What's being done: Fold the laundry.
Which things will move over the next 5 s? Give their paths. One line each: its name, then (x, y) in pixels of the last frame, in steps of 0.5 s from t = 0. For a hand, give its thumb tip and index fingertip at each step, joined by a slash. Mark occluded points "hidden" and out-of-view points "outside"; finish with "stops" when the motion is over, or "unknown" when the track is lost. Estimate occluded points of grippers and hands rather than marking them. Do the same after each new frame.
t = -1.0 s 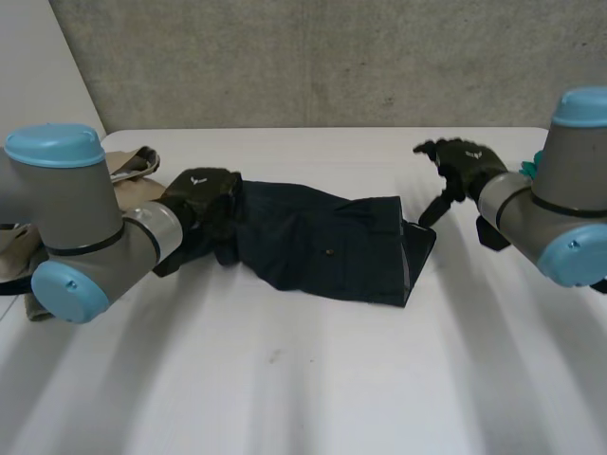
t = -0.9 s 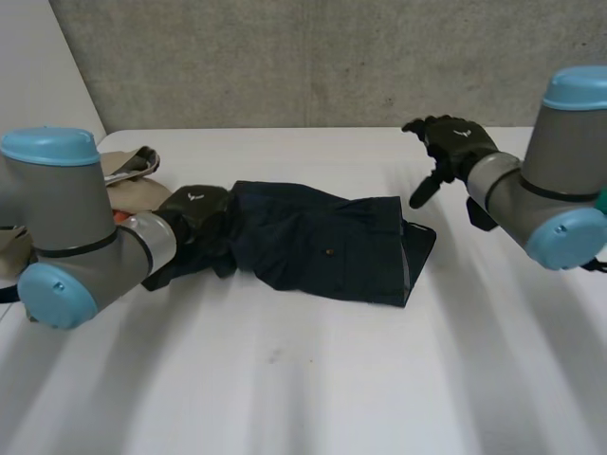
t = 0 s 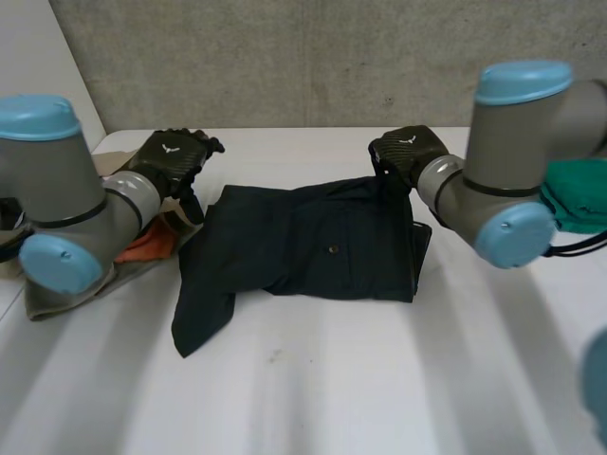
dark navy shorts: (294, 248) (289, 263) (304, 152) (312, 182) (317, 219) (322, 223) (323, 222) (326, 220) (333, 247) (340, 222) (309, 128)
left gloved robot hand: (198, 221)/(222, 150) (198, 245)/(216, 209) (195, 110)/(212, 83) (212, 209)/(230, 177) (218, 292)/(236, 257) (217, 298)/(234, 264) (231, 272)/(246, 250) (221, 258)/(240, 238) (206, 291)/(229, 268) (216, 145)/(236, 125) (192, 109)/(211, 93)
right gloved robot hand: (391, 192)/(377, 178) (427, 227)/(407, 209) (450, 92)/(430, 69) (436, 201)/(419, 178) (434, 282)/(419, 261) (444, 286)/(428, 264) (446, 286)/(430, 264) (448, 285)/(433, 263) (477, 280)/(456, 261) (495, 166)/(477, 149) (482, 126)/(469, 107)

